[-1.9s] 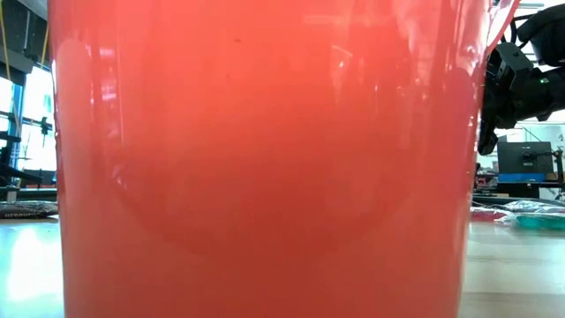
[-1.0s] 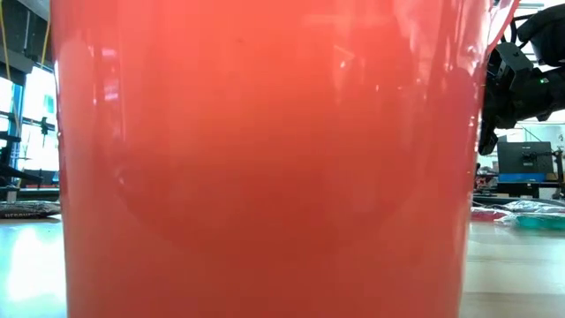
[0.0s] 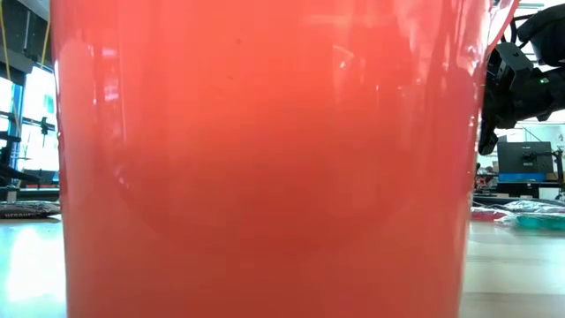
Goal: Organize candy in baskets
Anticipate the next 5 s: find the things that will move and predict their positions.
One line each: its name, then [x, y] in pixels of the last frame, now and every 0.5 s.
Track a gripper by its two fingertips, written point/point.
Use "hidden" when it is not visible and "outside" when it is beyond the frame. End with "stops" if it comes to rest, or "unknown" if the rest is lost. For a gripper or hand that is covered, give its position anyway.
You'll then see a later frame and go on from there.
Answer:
right gripper: [484, 154]/[468, 141] [484, 154]/[468, 141] [484, 154]/[468, 141] [484, 154]/[468, 141] [484, 154]/[468, 141] [484, 154]/[468, 141] [484, 154]/[468, 141] [484, 154]/[468, 141] [491, 160]/[470, 145] [494, 162]/[470, 145] [497, 164]/[470, 145]

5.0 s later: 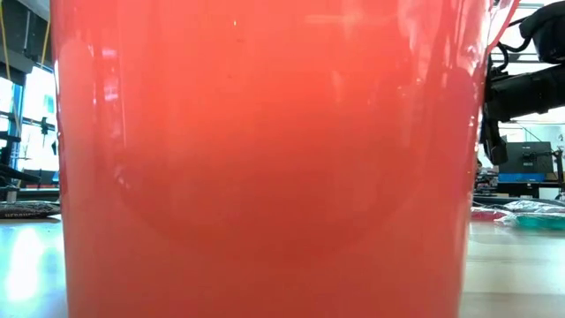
right gripper: [497, 164]/[470, 145] [478, 140]/[456, 121] [459, 115]/[441, 97] [450, 88]/[433, 71] outside outside outside outside outside outside outside

